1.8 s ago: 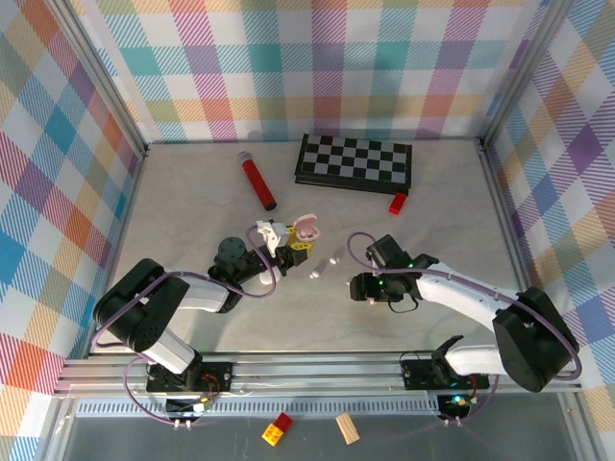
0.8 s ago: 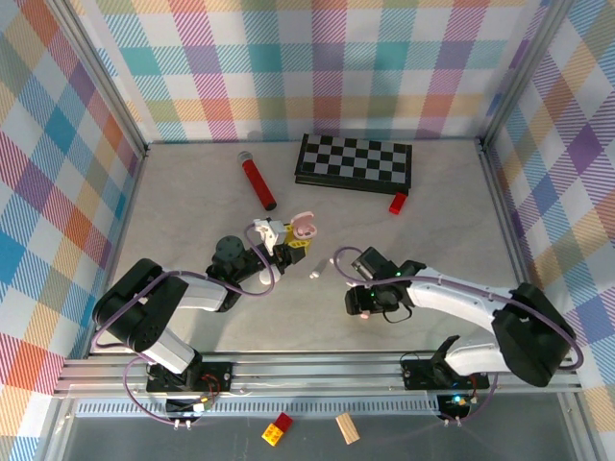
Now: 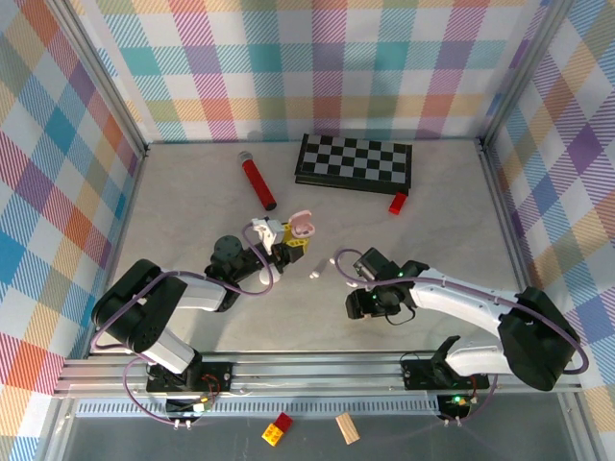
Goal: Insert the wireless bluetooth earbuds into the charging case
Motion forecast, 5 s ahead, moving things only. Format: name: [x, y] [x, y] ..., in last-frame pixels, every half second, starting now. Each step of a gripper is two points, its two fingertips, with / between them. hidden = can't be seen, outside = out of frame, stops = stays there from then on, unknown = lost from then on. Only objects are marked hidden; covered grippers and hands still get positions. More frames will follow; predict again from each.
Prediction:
pink charging case: [302, 225] [294, 219] [290, 217] [284, 215] [284, 215] [278, 212] [272, 209] [266, 206] [285, 218] [303, 230] [320, 241]
robot's left gripper: [301, 229]/[307, 237] [294, 224]/[300, 232] [290, 222]/[296, 230] [285, 221]/[291, 228] [285, 220]/[291, 228] [266, 209]/[273, 216] [266, 211]/[273, 217] [267, 212]/[274, 219] [276, 219]/[282, 226] [298, 234]/[303, 243] [318, 243]/[322, 253]
robot's right gripper: [352, 313]/[373, 310] [351, 312]/[370, 310] [346, 319]/[364, 317] [343, 327]/[360, 324] [349, 317]/[365, 312] [349, 322]/[358, 314] [352, 322]/[359, 315] [355, 318]/[358, 315] [355, 306]/[360, 303] [355, 272]/[360, 270] [346, 264]/[351, 263]

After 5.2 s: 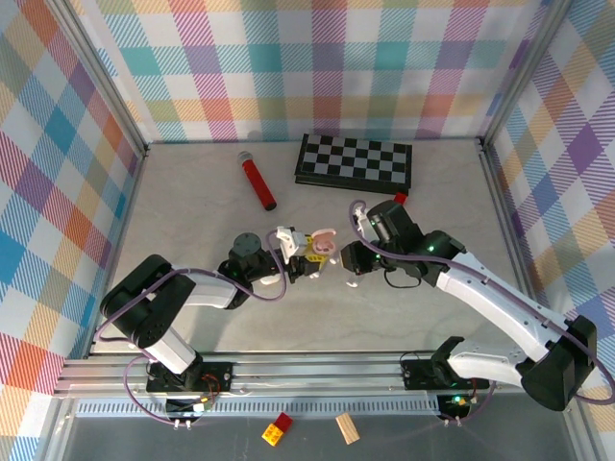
pink charging case: [324, 243] [331, 250] [331, 249] [331, 248] [331, 248] [333, 244] [334, 232] [338, 227] [340, 227] [340, 229] [352, 235]
robot's left gripper: [323, 246]/[327, 256] [331, 253]/[334, 264] [331, 252]/[334, 263] [332, 250]/[334, 261] [334, 252]/[336, 263] [334, 247]/[337, 258] [338, 231]/[342, 242] [343, 226]/[347, 237] [343, 225]/[347, 236] [338, 222]/[349, 251] [319, 238]/[333, 272]
robot's right gripper: [343, 258]/[348, 256] [338, 250]/[342, 249] [336, 249]/[341, 248] [334, 249]/[344, 247] [336, 235]/[360, 231] [329, 227]/[354, 227] [340, 223]/[358, 227] [337, 219]/[342, 227] [342, 222]/[342, 222] [343, 225]/[344, 227] [357, 226]/[360, 229]

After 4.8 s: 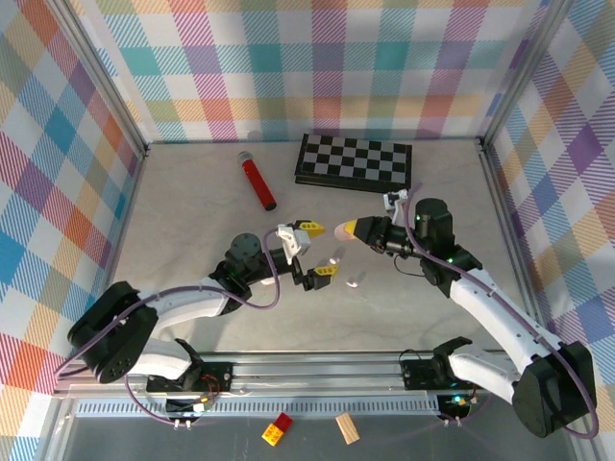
pink charging case: [345, 231] [362, 241] [373, 244] [372, 236] [373, 232] [376, 233] [376, 233] [376, 233] [376, 233] [376, 233] hidden
robot's left gripper: [325, 232]/[338, 267] [316, 244]/[330, 278] [316, 246]/[329, 279] [311, 249]/[325, 282] [308, 250]/[323, 282] [285, 243]/[307, 269] [257, 245]/[280, 267] [254, 265]/[271, 284] [263, 271]/[275, 285] [272, 270]/[280, 279] [300, 256]/[307, 266]
robot's right gripper: [349, 228]/[351, 230] [369, 236]/[373, 239] [375, 243]/[379, 246] [373, 229]/[377, 232] [370, 223]/[382, 233] [381, 217]/[403, 229] [381, 230]/[403, 241] [381, 236]/[403, 246] [384, 243]/[406, 254] [381, 245]/[401, 255] [357, 252]/[371, 261]

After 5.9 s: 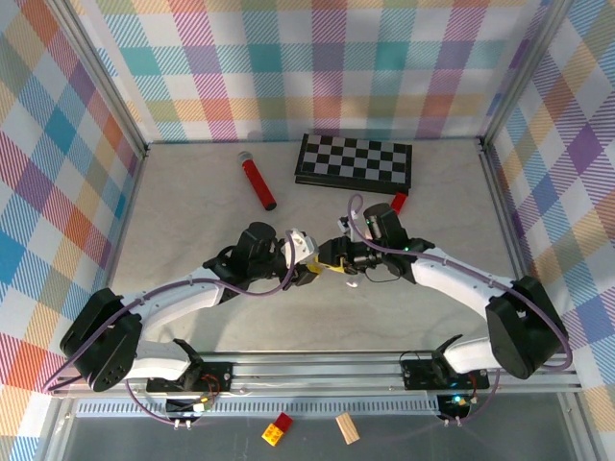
robot's left gripper: [315, 257]/[320, 269] [316, 255]/[321, 269] [309, 242]/[322, 268] [318, 233]/[328, 259] [322, 233]/[329, 255] [325, 234]/[330, 252] [327, 236]/[331, 254] [327, 239]/[331, 252] [328, 239]/[331, 252] [331, 250]/[333, 262] [331, 255]/[332, 268]
robot's right gripper: [314, 259]/[323, 263] [319, 258]/[323, 260] [328, 245]/[330, 247] [331, 239]/[330, 242] [330, 236]/[329, 241] [330, 238]/[329, 242] [330, 239]/[329, 243] [330, 239]/[329, 243] [334, 236]/[335, 247] [335, 260]/[355, 251] [334, 262]/[357, 246]

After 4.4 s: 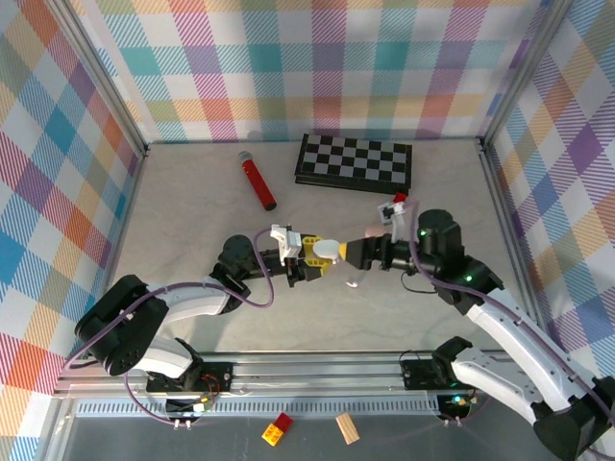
white charging case: [326, 250] [328, 254] [328, 253] [326, 252] [327, 254] [328, 256] [328, 255] [326, 254] [314, 249] [284, 232] [260, 212]
robot's left gripper: [330, 248]/[332, 261] [331, 255]/[332, 267] [330, 255]/[332, 267] [329, 254]/[331, 266] [329, 256]/[330, 268] [330, 259]/[331, 270] [331, 261]/[331, 273] [328, 257]/[329, 269] [319, 256]/[321, 269] [283, 236]/[287, 244] [259, 215]/[264, 223]
robot's right gripper: [340, 248]/[357, 244] [334, 263]/[358, 248] [332, 258]/[355, 243] [331, 256]/[354, 241] [329, 259]/[351, 240] [326, 260]/[347, 237] [330, 242]/[355, 222] [345, 248]/[368, 226] [367, 248]/[390, 251] [339, 258]/[365, 252] [328, 264]/[350, 246]

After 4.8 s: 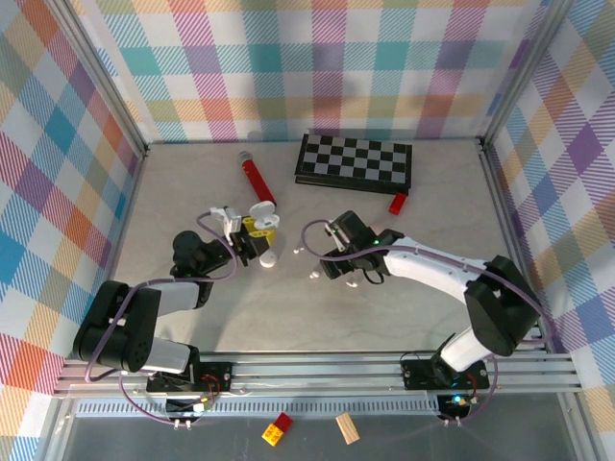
white charging case: [264, 215] [253, 208] [252, 208] [252, 208] [252, 208] [261, 214] [271, 220] [294, 229] [319, 240] [331, 244] [337, 246]
robot's left gripper: [268, 222]/[273, 230] [257, 214]/[262, 222] [255, 214]/[261, 222] [255, 214]/[261, 222] [255, 214]/[261, 223] [256, 214]/[261, 223] [266, 220]/[272, 230] [298, 239]/[301, 249] [322, 244]/[325, 256] [339, 252]/[339, 264] [342, 252]/[343, 264]
robot's right gripper: [330, 264]/[355, 250] [330, 264]/[343, 250] [330, 261]/[337, 252] [330, 261]/[335, 254] [332, 263]/[337, 256] [331, 262]/[335, 257] [341, 255]/[347, 252] [348, 252]/[353, 251] [347, 249]/[351, 248] stops

